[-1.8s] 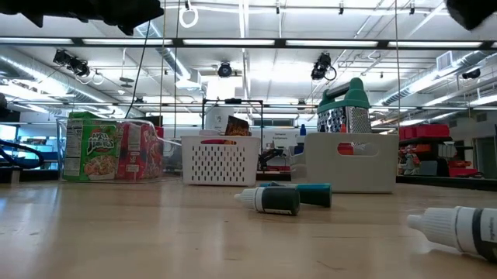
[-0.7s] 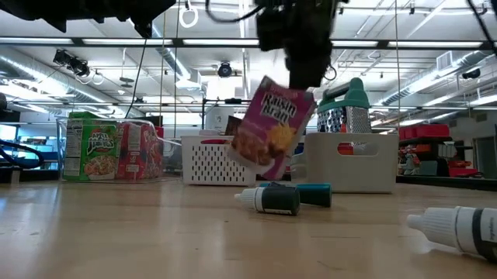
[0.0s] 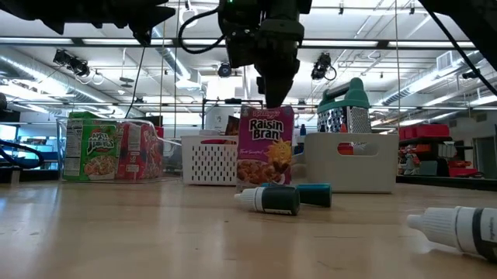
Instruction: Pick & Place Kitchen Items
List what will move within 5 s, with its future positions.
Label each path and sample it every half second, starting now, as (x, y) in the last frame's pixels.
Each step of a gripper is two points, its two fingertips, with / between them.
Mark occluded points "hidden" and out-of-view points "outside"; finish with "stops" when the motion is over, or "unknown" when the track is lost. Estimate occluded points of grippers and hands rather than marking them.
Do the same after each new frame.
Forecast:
purple Raisin Bran cereal box: (265, 149) (256, 148) (254, 148) (254, 148) (254, 148) (254, 148) (252, 148) (250, 140) (221, 92) (170, 85) (126, 118)
robot's left gripper: (174, 12)/outside (173, 16)/(167, 4) (182, 34)/(176, 23) (211, 45)/(207, 34) (250, 82)/(248, 75) (252, 109)/(253, 103) (244, 117)/(244, 111) (241, 116)/(240, 116) (216, 50)/(216, 50) (151, 57)/(151, 57) (124, 90)/(124, 90)
robot's right gripper: (271, 115)/(271, 117) (258, 104)/(258, 109) (287, 37)/(282, 49) (354, 27)/(342, 40) (385, 37)/(368, 48) (379, 20)/(362, 32) (362, 35)/(351, 44) (362, 35)/(351, 44) (363, 38)/(352, 46) stops

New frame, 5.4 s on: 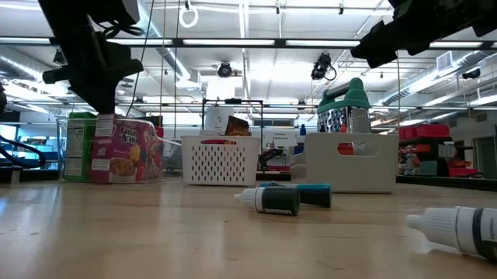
robot's left gripper: (107, 122)/(109, 123) (112, 110)/(118, 110) (145, 77)/(147, 76) (140, 31)/(135, 24) (112, 82)/(99, 79) (116, 102)/(103, 100) (163, 40)/(152, 30) (198, 21)/(193, 11) (198, 20)/(193, 11) (208, 15)/(204, 7) (208, 19)/(205, 11)
robot's right gripper: (363, 45)/(351, 53) (358, 49)/(347, 56) (358, 49)/(348, 56) (358, 49)/(348, 56) (358, 49)/(348, 56) (358, 49)/(348, 56) (358, 49)/(347, 55) (355, 43)/(345, 49) (355, 43)/(345, 49) (349, 28)/(339, 35) outside/(333, 4)

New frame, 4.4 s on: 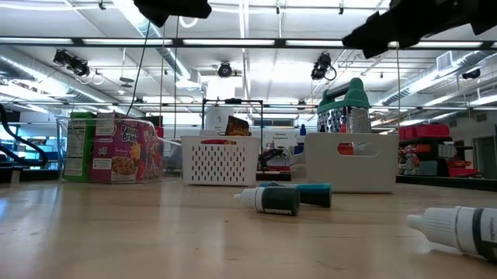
teal tube with blue cap: (297, 195) (297, 195) (297, 195) (297, 195) (297, 195) (304, 148) (311, 102) (333, 110) hidden hidden hidden
robot's left gripper: (208, 15)/(204, 7) (209, 18)/(206, 10) (191, 53)/(185, 47) stops
robot's right gripper: (352, 35)/(342, 42) outside/(335, 9) outside (298, 97)/(280, 112) (296, 179)/(290, 180) (301, 208)/(298, 205) (301, 133)/(299, 137) (338, 96)/(340, 97) (337, 156)/(338, 156) (337, 161)/(340, 160) (354, 102)/(354, 104)

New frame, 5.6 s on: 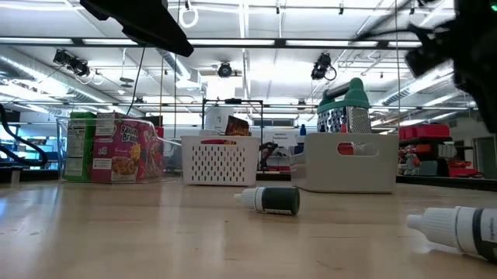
small dark bottle with white cap: hidden hidden hidden hidden (445, 155) (340, 105) hidden hidden hidden hidden hidden
robot's left gripper: (190, 56)/(184, 45) (190, 56)/(184, 45) (190, 56)/(184, 45) (190, 56)/(184, 45) (190, 55)/(183, 45) (190, 55)/(183, 45) (192, 53)/(185, 43) (195, 49)/(188, 37) (194, 49)/(187, 36) (181, 49)/(168, 33) outside
robot's right gripper: outside/(495, 132) outside outside outside (464, 179)/(459, 177) (327, 98)/(328, 99) (309, 138)/(314, 138) (331, 166)/(338, 165) (304, 137)/(311, 139) (280, 96)/(284, 105) (282, 68)/(281, 80)

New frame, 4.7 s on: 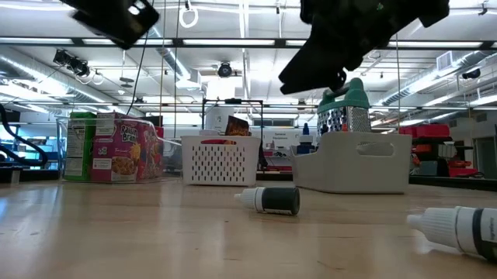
orange dropper bottle: hidden hidden hidden hidden hidden hidden (105, 102) (213, 73) (262, 98) (283, 88) (283, 88)
robot's left gripper: (131, 41)/(97, 13) outside outside outside outside outside (102, 82)/(80, 80) (227, 71)/(219, 73) (263, 90)/(260, 92) (281, 79)/(279, 81) (280, 81)/(278, 82)
robot's right gripper: (280, 81)/(282, 92) (284, 69)/(281, 80) (284, 72)/(281, 80) (285, 73)/(281, 80) (283, 69)/(280, 79) (283, 69)/(280, 78) (283, 69)/(280, 78) (283, 69)/(280, 78) (283, 69)/(280, 78) (283, 69)/(280, 78) (274, 59)/(272, 68)

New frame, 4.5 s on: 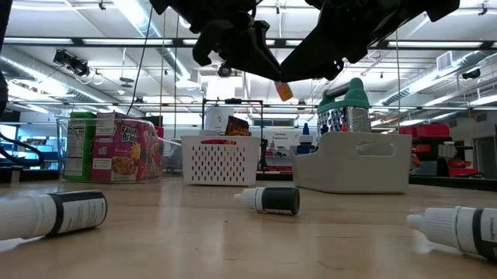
orange dropper bottle: (283, 88) (283, 88) (284, 88) (284, 88) (284, 88) (297, 93) (313, 98) (329, 104) hidden hidden hidden
robot's left gripper: (281, 79)/(279, 81) (280, 81)/(278, 82) (278, 83)/(276, 85) (282, 79)/(280, 81) (283, 79)/(281, 80) (282, 79)/(281, 80) (282, 79)/(280, 80) (276, 83)/(277, 85) (276, 83)/(277, 85) (277, 81)/(278, 83) (238, 89)/(242, 72)
robot's right gripper: (283, 69)/(280, 78) (274, 59)/(272, 68) (299, 98)/(303, 93) (281, 96)/(285, 95) (280, 95)/(282, 95) (281, 96)/(283, 96) (282, 98)/(284, 97) (328, 113)/(329, 111) (349, 154)/(351, 152) (339, 156)/(342, 153) (322, 142)/(326, 141)

